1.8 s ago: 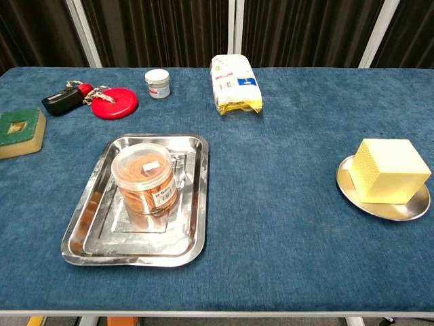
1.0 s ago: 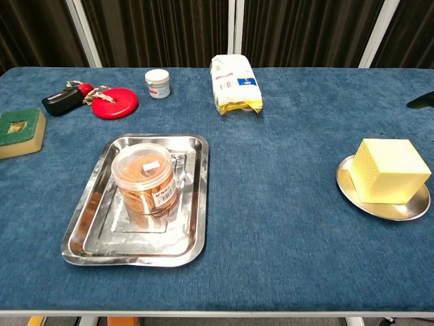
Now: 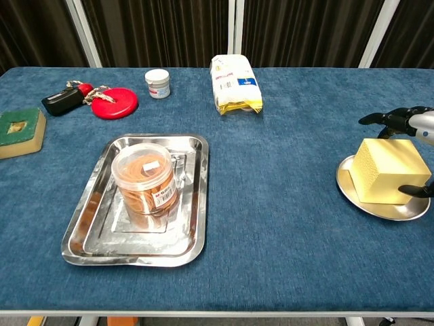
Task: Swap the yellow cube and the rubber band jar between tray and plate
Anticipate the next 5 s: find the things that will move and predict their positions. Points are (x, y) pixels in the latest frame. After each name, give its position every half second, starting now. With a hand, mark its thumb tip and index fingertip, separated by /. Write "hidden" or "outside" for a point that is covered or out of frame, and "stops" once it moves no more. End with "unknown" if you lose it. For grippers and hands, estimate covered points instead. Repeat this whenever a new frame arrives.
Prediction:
yellow cube: (389, 170) (366, 121) (294, 137) (290, 143) stops
clear jar of orange rubber bands: (144, 179) (144, 179) (144, 179) (144, 179) (144, 179) (144, 179) (144, 179) (146, 179) (151, 181) (166, 179) (214, 184)
left hand: outside outside outside outside outside (45, 202)/(100, 116) (84, 204)/(140, 135) (120, 204)/(174, 152) (138, 200)/(187, 156) (154, 198)/(200, 157) (200, 207)/(252, 163)
right hand: (399, 189)/(359, 122) (376, 140)/(344, 84) (302, 150)/(269, 103) (302, 153)/(264, 85) (433, 153)/(413, 90) outside outside outside outside outside outside

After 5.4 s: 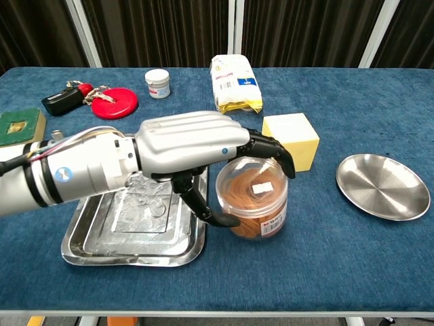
yellow cube: (290, 143) (290, 143) (290, 143) (290, 143) (290, 143) (290, 143) (290, 143) (290, 143) (290, 143) (290, 144) (266, 119)
clear jar of orange rubber bands: (252, 197) (270, 210) (275, 217) (277, 220) stops
left hand: (239, 222)/(293, 177) (256, 236)/(311, 191) (254, 243)/(320, 185) (222, 198)/(289, 126) (208, 144)/(261, 75) (241, 147)/(293, 84) (264, 158)/(319, 95) (277, 162)/(329, 99) (281, 162)/(326, 104) (286, 160)/(323, 117) (262, 133)/(294, 95)

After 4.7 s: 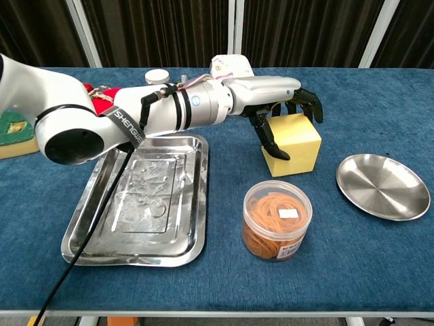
yellow cube: (291, 145) (249, 102) (174, 116) (159, 147) (151, 164) stops
clear jar of orange rubber bands: (277, 220) (277, 220) (277, 220) (277, 220) (277, 220) (277, 220) (277, 220) (277, 220) (277, 220) (278, 207) (366, 163)
left hand: (289, 158)/(320, 122) (243, 115)/(276, 78) (167, 132)/(202, 87) (146, 167)/(188, 110) (110, 165)/(155, 96) outside outside outside outside outside outside
right hand: outside outside outside outside outside outside (359, 201)/(284, 124) (327, 243)/(248, 167) (302, 255)/(229, 186) (292, 235)/(238, 185) (375, 186)/(334, 137)

